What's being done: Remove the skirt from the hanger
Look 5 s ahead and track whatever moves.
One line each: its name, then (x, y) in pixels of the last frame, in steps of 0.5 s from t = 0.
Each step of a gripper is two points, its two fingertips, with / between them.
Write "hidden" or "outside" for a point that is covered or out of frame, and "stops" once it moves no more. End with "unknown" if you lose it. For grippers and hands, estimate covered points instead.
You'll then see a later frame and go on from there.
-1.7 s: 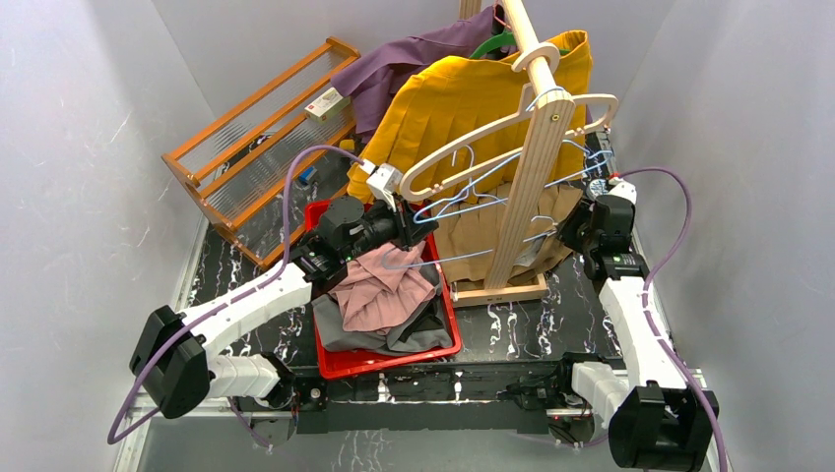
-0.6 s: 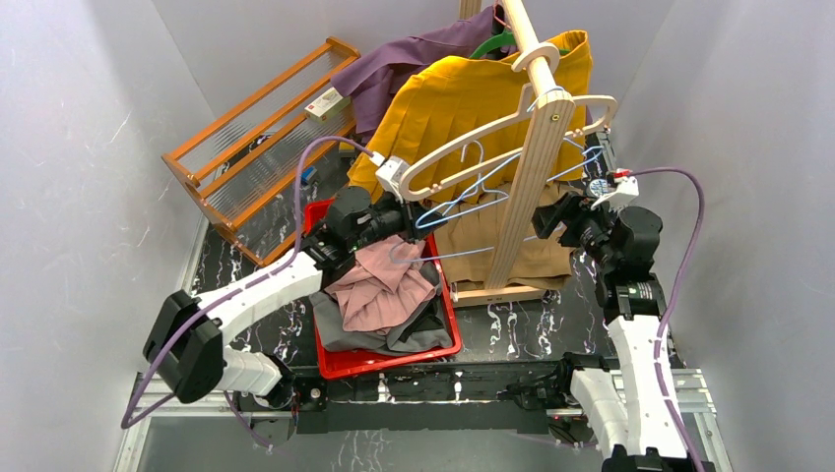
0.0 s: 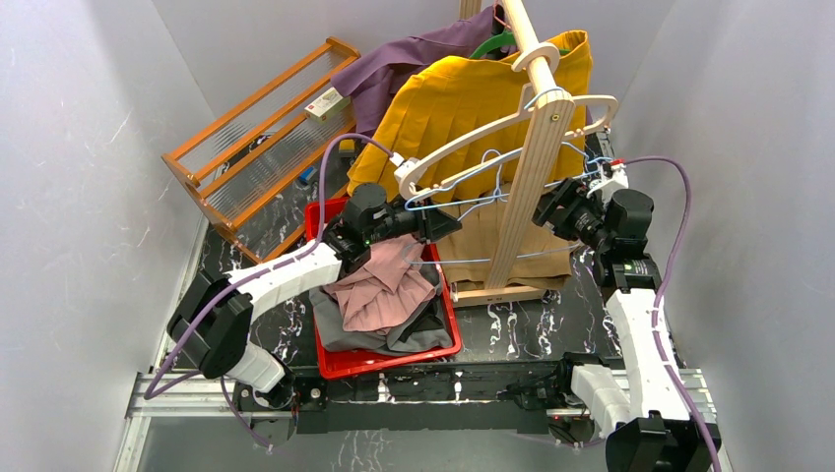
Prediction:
blue wire hanger: (496, 232) (509, 236) (523, 240) (536, 245) (603, 232) (655, 193) (670, 146) (670, 120) (687, 96) (721, 67) (674, 74)
robot's left gripper: (460, 224)/(460, 224) (459, 215)/(459, 215) (462, 214)/(462, 214) (462, 226)/(463, 228) (432, 216)/(454, 229) (417, 221)/(441, 229) (410, 226)/(434, 234) (401, 228)/(424, 238) (394, 231)/(420, 243) stops
robot's right gripper: (522, 200)/(544, 211) (540, 195)/(546, 224) (547, 196)/(545, 212) (550, 198)/(550, 198) (583, 207)/(583, 207) (663, 193)/(663, 193) (688, 150)/(688, 150) (690, 95)/(690, 95) (661, 80)/(661, 80) (713, 28)/(713, 28) (762, 0)/(762, 0)

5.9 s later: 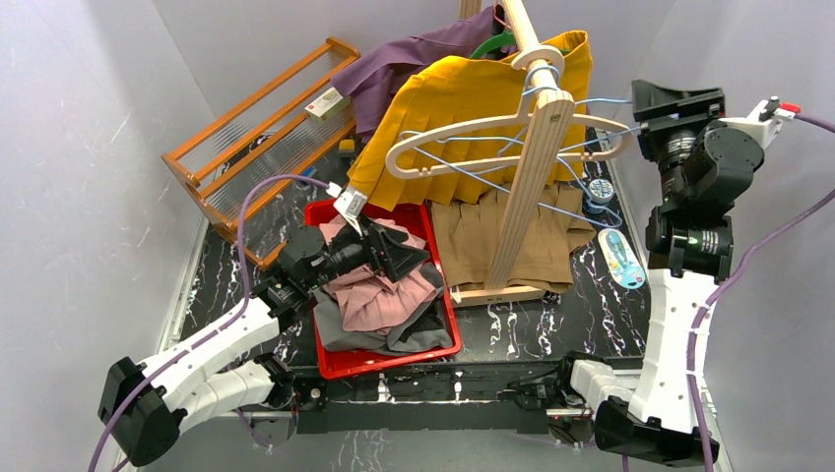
blue wire hanger: (561, 128) (521, 143) (545, 134) (525, 137) (531, 137) stops
beige hanger: (510, 142) (491, 139) (515, 135) (495, 139) (500, 138) (509, 137) stops
red plastic bin with clothes: (382, 287) (382, 287) (382, 287) (382, 287) (383, 284) (380, 276) (369, 271) (372, 269) (361, 269) stops
robot's left gripper: (408, 235)/(428, 253) (422, 241)/(440, 262) (441, 252)/(463, 276) (430, 243)/(459, 254) (430, 237)/(453, 241) (437, 236)/(439, 236) (439, 234)/(441, 234) (438, 233)/(441, 233) (413, 237)/(438, 238) (438, 246)/(459, 249) (415, 234)/(445, 237)
robot's right gripper: (638, 81)/(645, 106) (591, 154)/(629, 171) (587, 168)/(627, 180) (596, 179)/(640, 191) (606, 187)/(653, 199) (602, 189)/(648, 201) (600, 188)/(646, 200) (602, 189)/(648, 201) (600, 190)/(646, 202) (592, 192)/(636, 204) (592, 192)/(636, 204)

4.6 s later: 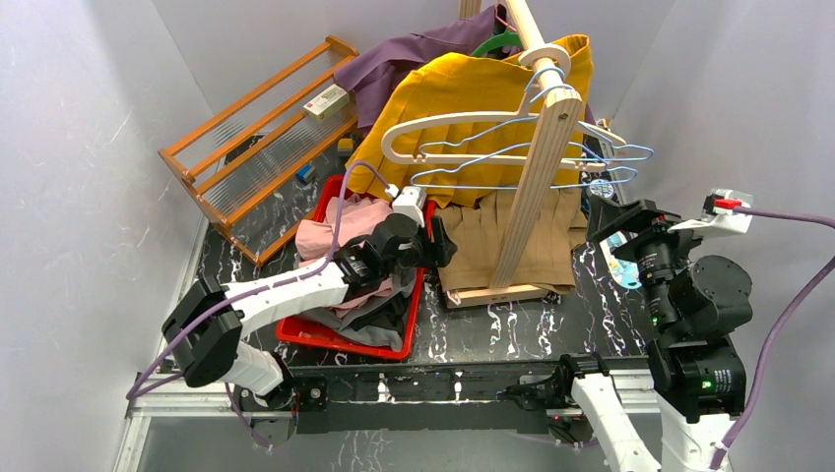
brown pleated skirt: (510, 239) (510, 239) (510, 239) (510, 239) (510, 239) (492, 240) (453, 238) (393, 221) (332, 186) (308, 193) (325, 214)
robot's left gripper: (433, 244)/(454, 247) (423, 235)/(452, 238) (432, 238)/(449, 242) (432, 252)/(455, 253) (438, 257)/(463, 255) (452, 237)/(452, 237) (404, 220)/(404, 220) (355, 189)/(355, 189) (307, 121)/(307, 121) (259, 63)/(259, 63) (245, 73)/(245, 73)
robot's right gripper: (593, 192)/(638, 204) (592, 192)/(636, 204) (590, 191)/(635, 203) (590, 191)/(634, 203) (590, 192)/(634, 204) (593, 192)/(637, 203) (596, 189)/(642, 201) (596, 182)/(642, 194) (596, 175)/(641, 187) (595, 172)/(641, 184) (590, 170)/(635, 182)

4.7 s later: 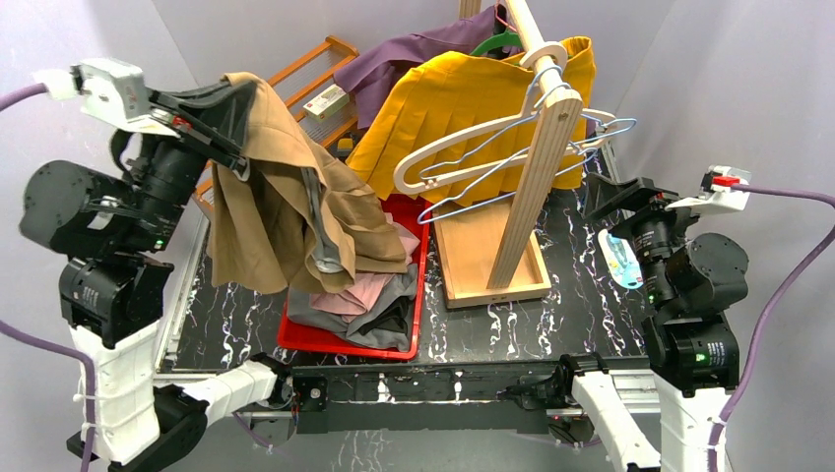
brown pleated skirt: (300, 202) (348, 225) (361, 239) (361, 248) (360, 250) (359, 250) (360, 252) (367, 258) stops
robot's left gripper: (249, 76)/(249, 76) (337, 146)/(337, 146) (354, 221)/(354, 221) (356, 282)/(356, 282) (325, 239)/(357, 235) (313, 211)/(350, 206) (335, 252)/(363, 240) (339, 257)/(366, 245) (307, 216)/(342, 209) (297, 253)/(331, 242) (343, 232)/(343, 232)

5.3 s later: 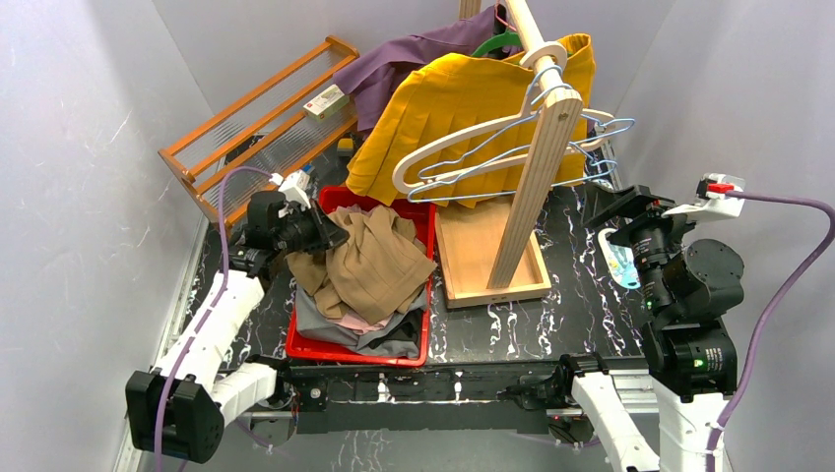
yellow pleated skirt: (478, 126) (478, 126) (478, 126) (478, 126) (478, 126) (478, 126) (479, 126) (486, 126) (486, 132) (498, 132) (512, 136)
green hanger: (502, 50) (502, 50) (502, 50) (502, 50) (502, 50) (502, 50) (504, 50) (510, 49) (514, 48) (546, 49) (579, 54)
robot's left gripper: (348, 233)/(348, 233) (379, 292)/(379, 292) (352, 265)/(375, 259) (338, 195)/(370, 196) (334, 183)/(365, 187) (358, 91)/(386, 95) (416, 78)/(426, 85) (447, 87)/(451, 92) (459, 88)/(462, 91) (478, 84)/(479, 85) (522, 118)/(523, 119)
robot's right gripper: (588, 179)/(632, 190) (584, 178)/(627, 190) (584, 178)/(627, 190) (588, 175)/(634, 185) (604, 144)/(654, 153) (591, 91)/(641, 95) (586, 90)/(635, 92) (601, 98)/(653, 97) (602, 100)/(653, 100) (607, 101)/(658, 101) (610, 107)/(661, 107)

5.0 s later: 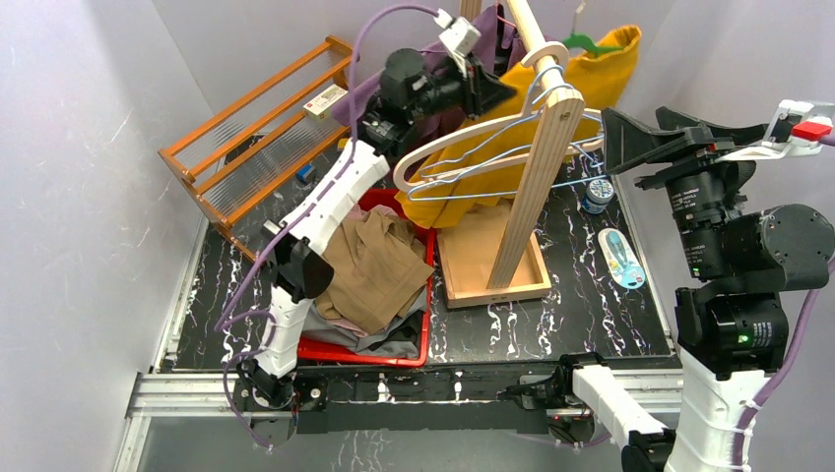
yellow pleated skirt: (510, 133) (513, 177) (502, 210) (498, 222) (501, 227) (503, 232) (505, 235) (507, 235) stops
green hanger: (577, 50) (563, 113) (525, 161) (514, 175) (522, 190) (529, 205) (535, 214) (539, 217) (545, 220) (547, 225) (545, 229)
robot's left gripper: (515, 87)/(516, 88) (487, 162)/(488, 162) (468, 183)/(469, 183) (466, 196)/(466, 196) (467, 201)/(468, 201) (478, 222)/(479, 223) (481, 236)/(481, 236) (485, 239)/(485, 240) (458, 235)/(470, 250) (446, 240)/(446, 240) (429, 234)/(429, 234)
robot's right gripper: (607, 104)/(658, 104) (589, 159)/(636, 162) (561, 219)/(600, 231) (541, 230)/(569, 245) (538, 206)/(566, 222) (541, 184)/(565, 191) (528, 194)/(544, 199) (529, 198)/(532, 199) (546, 188)/(546, 189) (553, 194)/(553, 194) (562, 198)/(562, 198)

